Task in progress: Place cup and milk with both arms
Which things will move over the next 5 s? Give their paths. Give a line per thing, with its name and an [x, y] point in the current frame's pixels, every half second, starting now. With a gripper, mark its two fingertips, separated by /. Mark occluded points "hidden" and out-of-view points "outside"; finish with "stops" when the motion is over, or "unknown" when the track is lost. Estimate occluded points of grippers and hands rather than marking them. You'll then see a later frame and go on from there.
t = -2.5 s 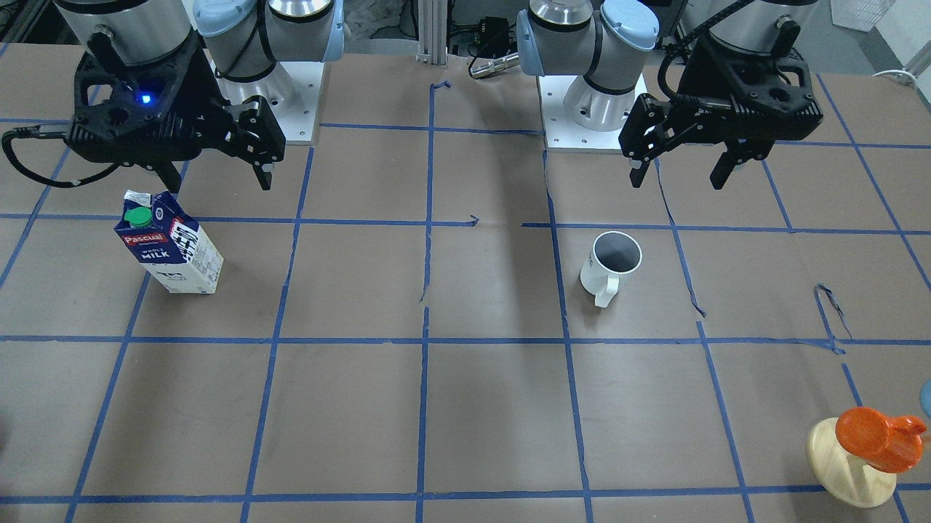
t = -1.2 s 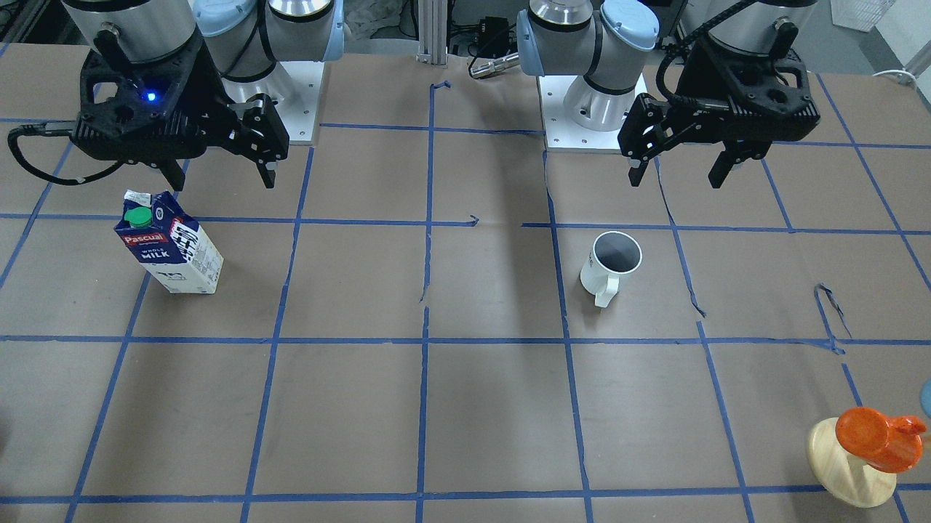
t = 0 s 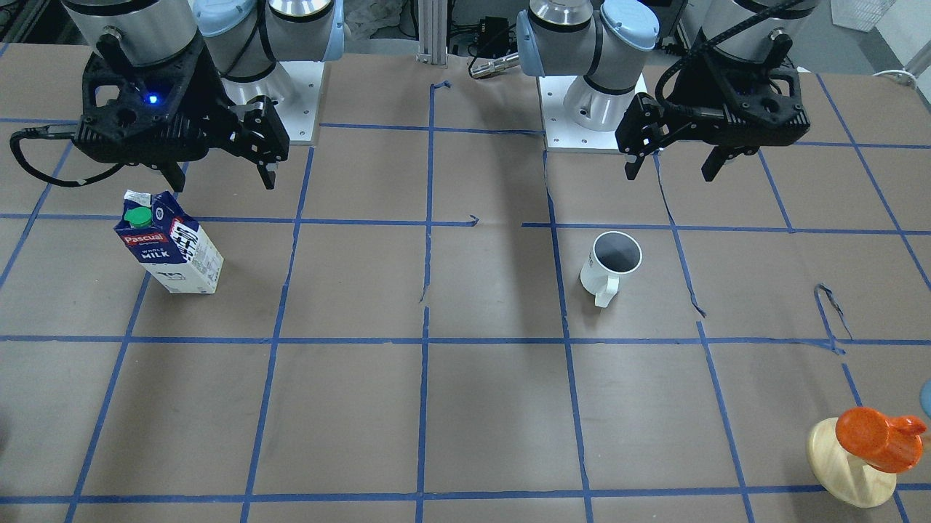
white mug: [611, 267] [611, 267] [611, 267] [611, 267] [611, 267] [593, 275] [574, 283] [532, 284] [449, 275] [438, 275] [434, 275]
robot's left gripper: [698, 178]/[628, 177] [700, 183]/[631, 182] [694, 229]/[636, 228] [681, 251]/[633, 251] [658, 260]/[615, 260] [639, 266]/[625, 266] [622, 274]/[620, 274] [544, 276]/[542, 276] [469, 265]/[467, 265] [455, 262]/[452, 262] [455, 263]/[450, 264]
robot's right gripper: [268, 184]/[186, 186] [269, 186]/[187, 189] [227, 199]/[147, 203] [159, 205]/[79, 209] [157, 203]/[76, 206] [174, 204]/[93, 208] [152, 205]/[75, 208] [158, 204]/[85, 207] [163, 207]/[93, 211] [171, 211]/[105, 215] [176, 214]/[113, 218]

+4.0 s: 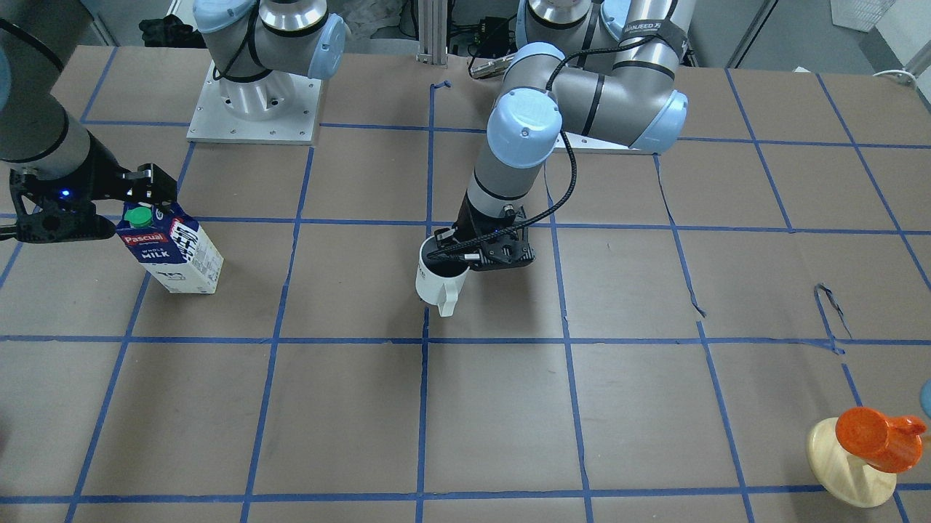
blue and white milk carton: [172, 245] [172, 245] [172, 245] [172, 246] [171, 251] [170, 256] [224, 256] [291, 255] [359, 254] stops
robot's left gripper: [467, 265]/[464, 265] [454, 262]/[452, 262] [458, 264]/[449, 265] [547, 265]/[493, 272] [663, 228]/[597, 225] [719, 177]/[643, 173] [736, 183]/[659, 177] [734, 189]/[657, 183] [728, 189]/[651, 183] stops
robot's right gripper: [164, 207]/[95, 211] [170, 211]/[105, 215] [177, 214]/[114, 218] [179, 216]/[126, 220] [167, 218]/[142, 220] [159, 219]/[133, 220] [226, 220]/[200, 220] [326, 223]/[302, 220] [371, 223]/[348, 221] [375, 223]/[351, 221] [386, 222]/[328, 218]

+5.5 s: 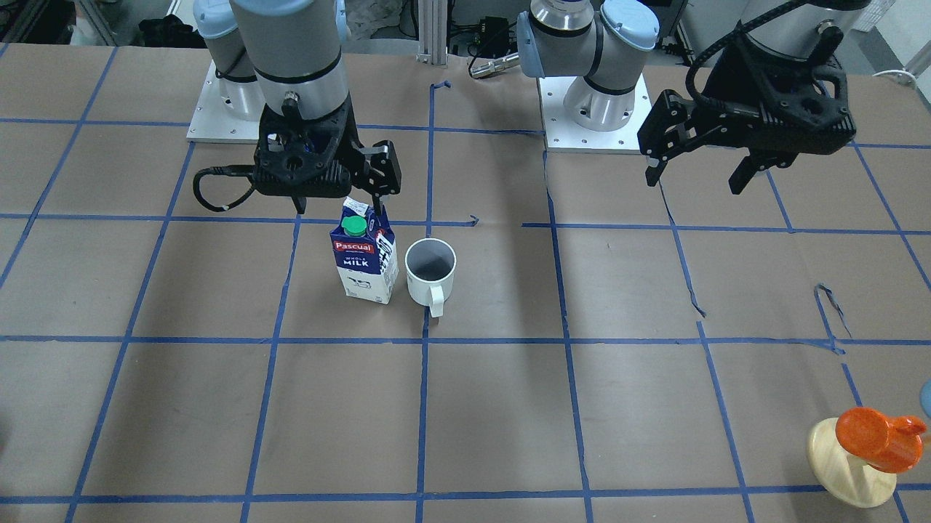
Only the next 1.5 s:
robot's right gripper: [376, 212]/[307, 210] [355, 185]/[279, 180] [287, 190]/[204, 182] [255, 183]/[170, 178]

